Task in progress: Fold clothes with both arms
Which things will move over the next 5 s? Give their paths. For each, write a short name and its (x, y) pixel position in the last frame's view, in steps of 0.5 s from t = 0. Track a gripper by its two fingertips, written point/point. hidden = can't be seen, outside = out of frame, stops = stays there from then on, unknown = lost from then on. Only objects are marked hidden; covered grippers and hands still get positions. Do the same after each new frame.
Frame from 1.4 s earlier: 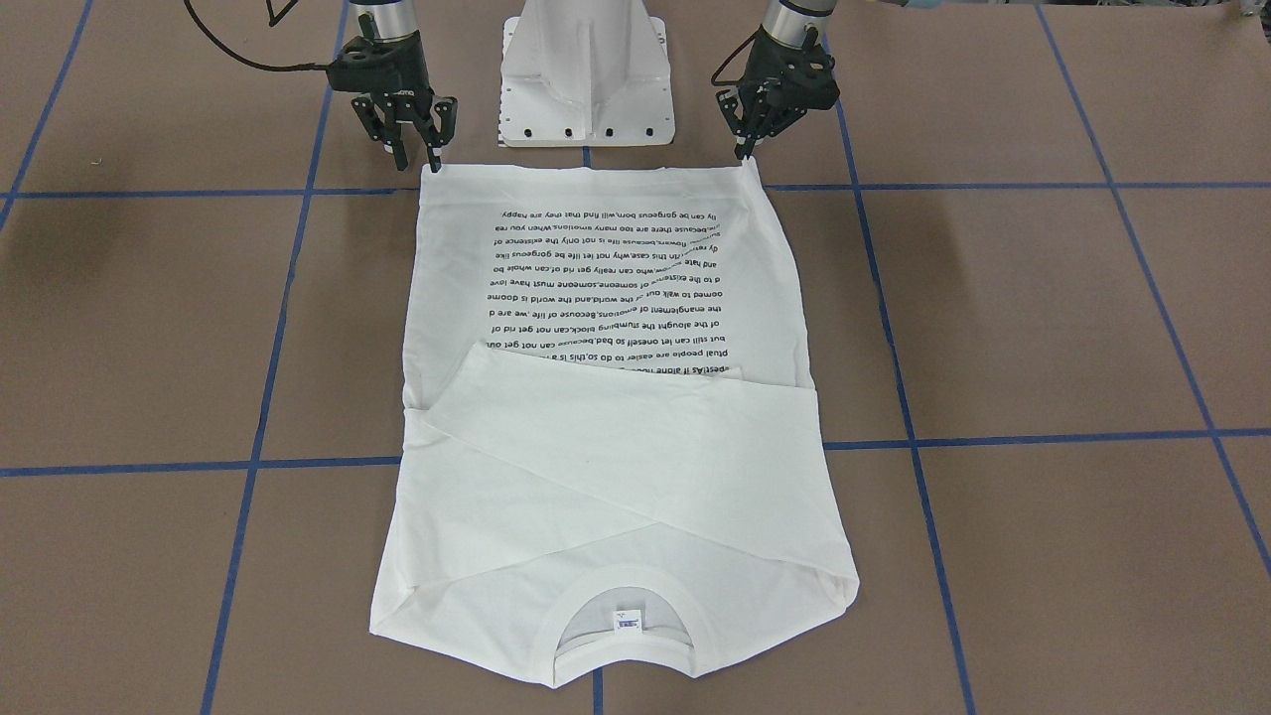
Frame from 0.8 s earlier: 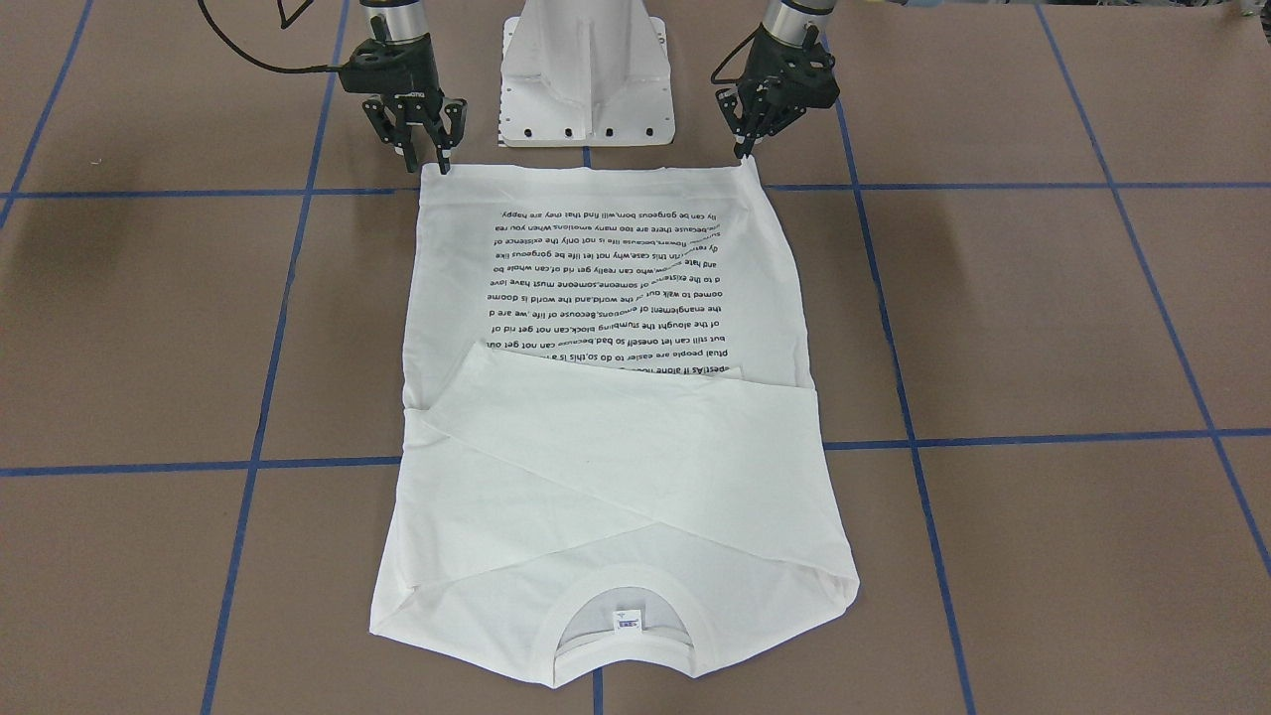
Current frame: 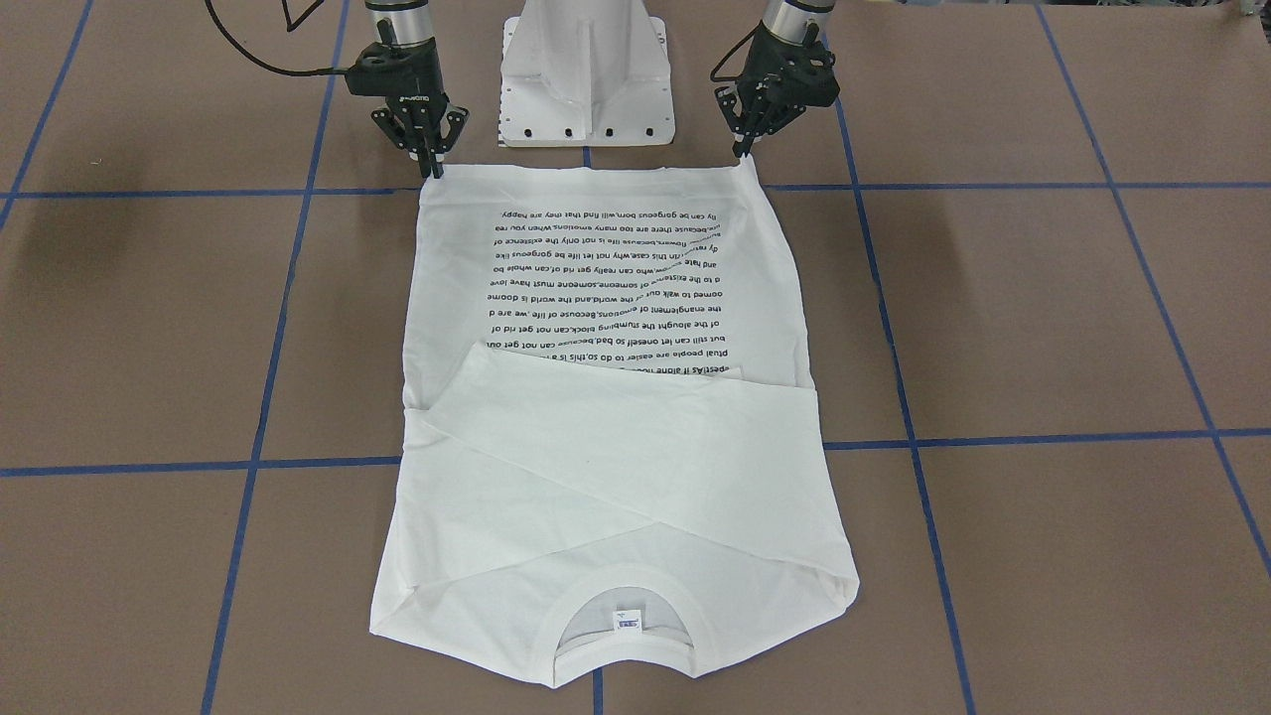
white T-shirt: (612, 419) (607, 368) (602, 317) (601, 310) (605, 352) (608, 388) (612, 400) (615, 412) stops
robot's left gripper: (738, 157)/(738, 157) (731, 142)/(731, 142) (733, 45)/(733, 45) (737, 22)/(736, 22) (797, 121)/(796, 121) (822, 213)/(822, 213) (839, 338)/(838, 338) (841, 420)/(840, 420) (833, 440)/(832, 440) (826, 436)/(823, 436) (843, 382)/(796, 378)
robot's right gripper: (439, 180)/(429, 179) (432, 181)/(430, 181) (394, 84)/(392, 84) (379, 53)/(376, 53) (374, 156)/(372, 156) (388, 272)/(385, 272) (381, 351)/(378, 351) (380, 442)/(377, 442) (378, 466)/(375, 466) (401, 491)/(388, 489) (438, 485)/(363, 478)

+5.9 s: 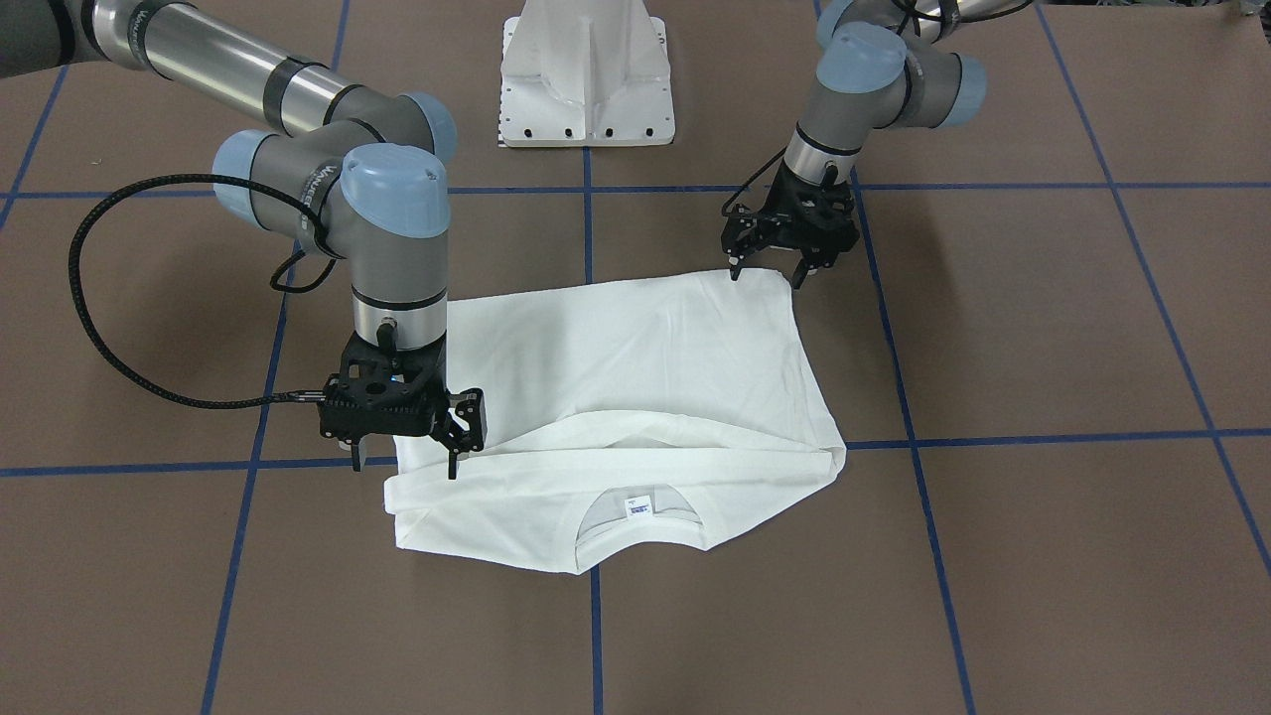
white T-shirt: (618, 419) (618, 419) (628, 421) (664, 427) (705, 452) (731, 484) (736, 513) stops
robot's left gripper: (793, 286)/(734, 278) (765, 284)/(743, 280) (760, 276)/(759, 276) (841, 316)/(840, 315) (951, 424)/(950, 424) (967, 573)/(966, 573) (961, 655)/(940, 651) (995, 602)/(907, 578) (1000, 589)/(911, 564) (1006, 586)/(917, 562) (1010, 583)/(922, 558)
robot's right gripper: (450, 475)/(364, 467) (452, 474)/(367, 467) (452, 474)/(367, 466) (452, 473)/(367, 465) (466, 459)/(382, 452) (483, 440)/(400, 435) (500, 435)/(418, 430) (577, 483)/(503, 470) (593, 508)/(537, 494) (588, 504)/(545, 494) (578, 499)/(572, 498)

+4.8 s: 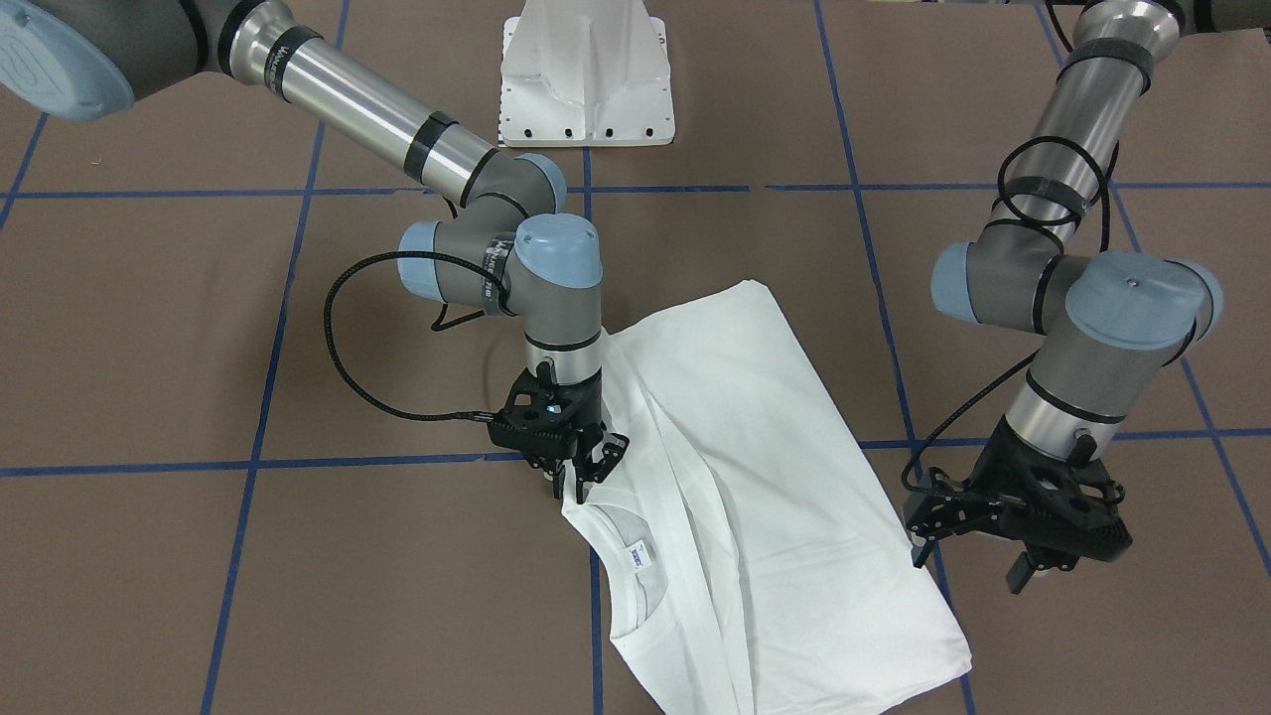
white T-shirt: (737, 518) (706, 507) (634, 480) (601, 467) (582, 459) stops
robot's right gripper: (583, 502)/(559, 496) (572, 488)/(569, 487) (491, 390)/(489, 389) (454, 344)/(441, 343) (518, 346)/(454, 341) (586, 386)/(509, 374) (591, 420)/(531, 406) (569, 426)/(548, 421) (567, 425)/(553, 422) (546, 434)/(546, 434) (484, 448)/(484, 448)

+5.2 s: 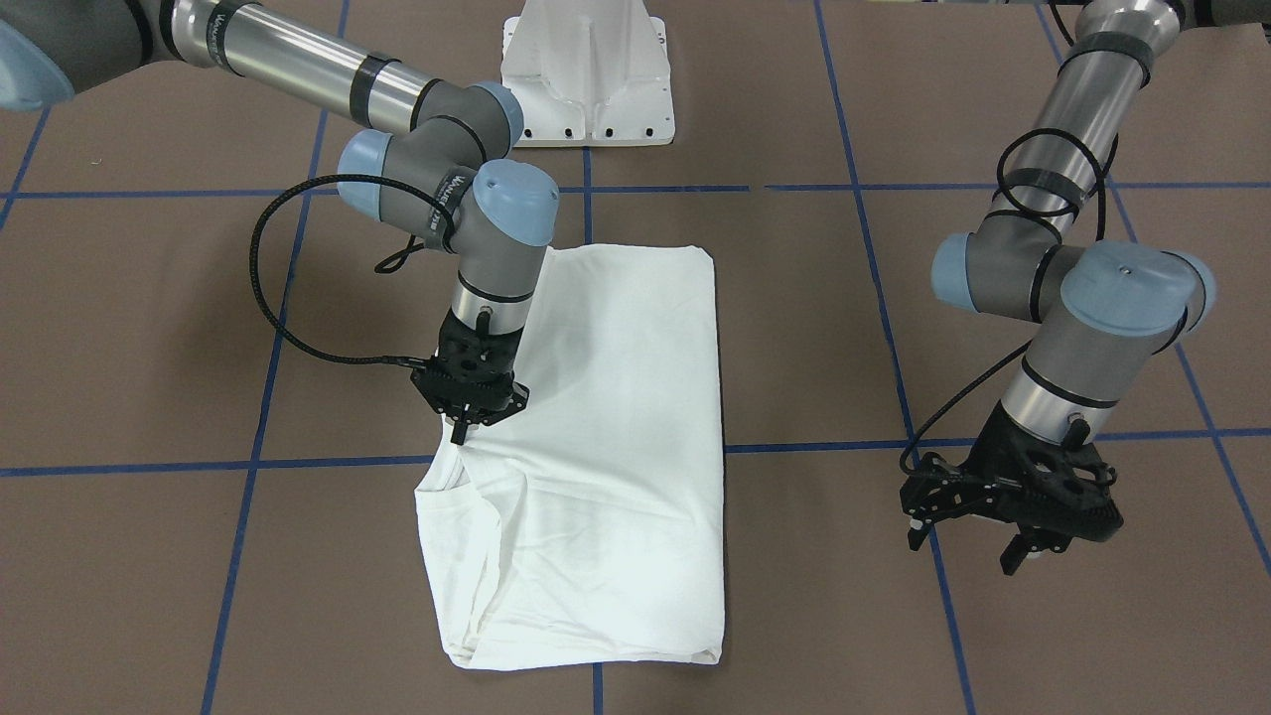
robot's left gripper: (1001, 568)/(915, 545) (1001, 568)/(915, 545) (1002, 568)/(916, 544) (999, 566)/(914, 544) (998, 561)/(914, 540) (1001, 557)/(917, 536) (1000, 557)/(916, 535) (997, 556)/(914, 533) (996, 551)/(912, 528) (996, 540)/(912, 517) (995, 531)/(911, 507)
robot's right gripper: (458, 441)/(458, 441) (437, 435)/(431, 433) (513, 397)/(457, 387) (554, 335)/(484, 317) (544, 298)/(480, 276) (516, 286)/(455, 262) (440, 267)/(376, 244) (433, 262)/(361, 242) (455, 341)/(372, 330) (489, 497)/(406, 488) (476, 552)/(397, 544)

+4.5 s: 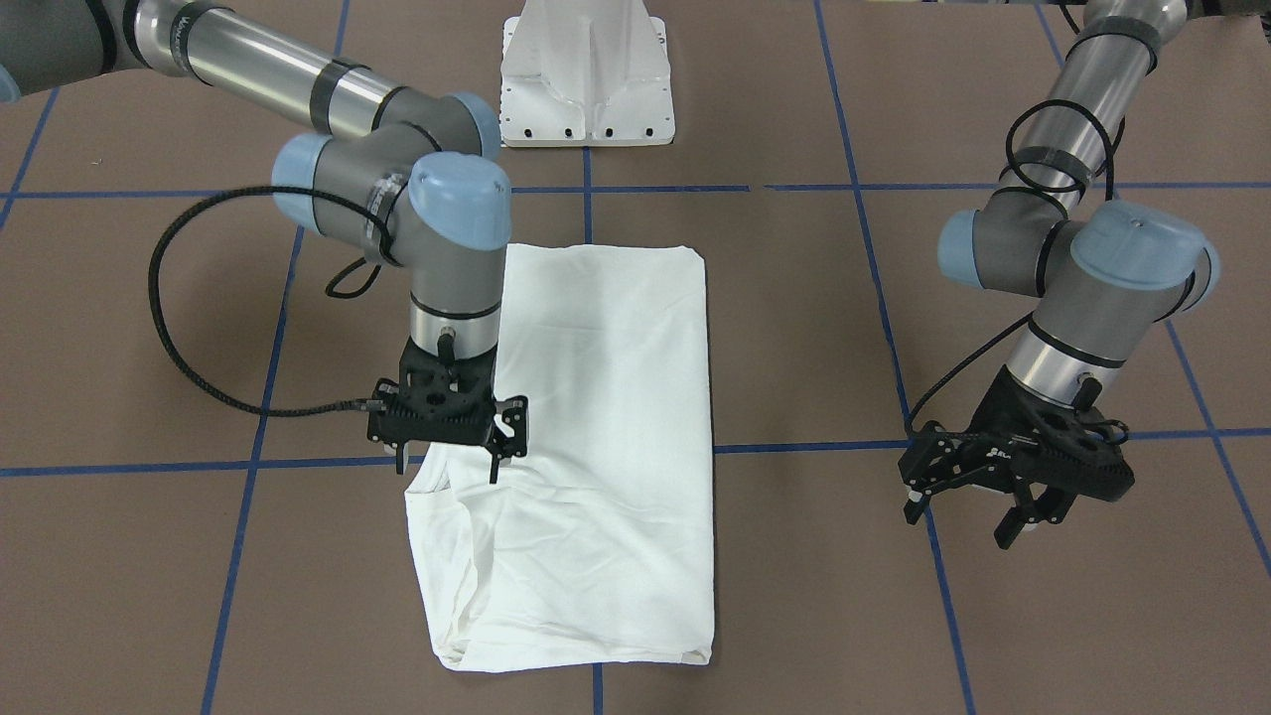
robot's left gripper: (996, 540)/(912, 516) (995, 531)/(911, 507) (988, 528)/(905, 504) (980, 524)/(898, 500) (920, 467)/(842, 443) (794, 327)/(728, 312) (737, 280)/(677, 271) (711, 271)/(676, 267) (704, 270)/(676, 266) (699, 268)/(674, 265) (687, 269)/(685, 269)
robot's right gripper: (489, 500)/(406, 491) (475, 552)/(396, 544) (438, 567)/(359, 559) (389, 586)/(302, 583) (404, 497)/(317, 501) (373, 345)/(296, 349) (377, 314)/(302, 318) stops

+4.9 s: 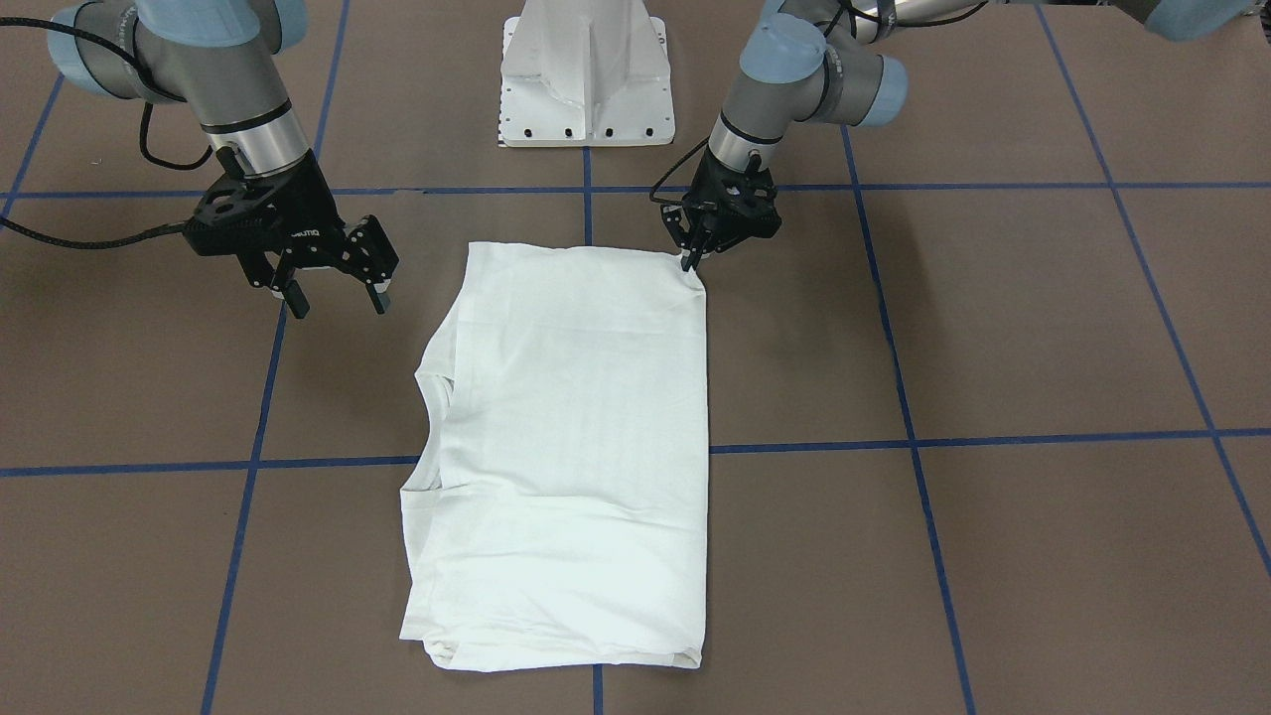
robot's right gripper: (383, 312)/(308, 316) (433, 290)/(372, 284) (513, 254)/(465, 235) (531, 251)/(497, 229) (532, 263)/(501, 240) (544, 278)/(514, 254) (547, 270)/(518, 247) (520, 258)/(518, 256) (532, 268)/(507, 246) stops

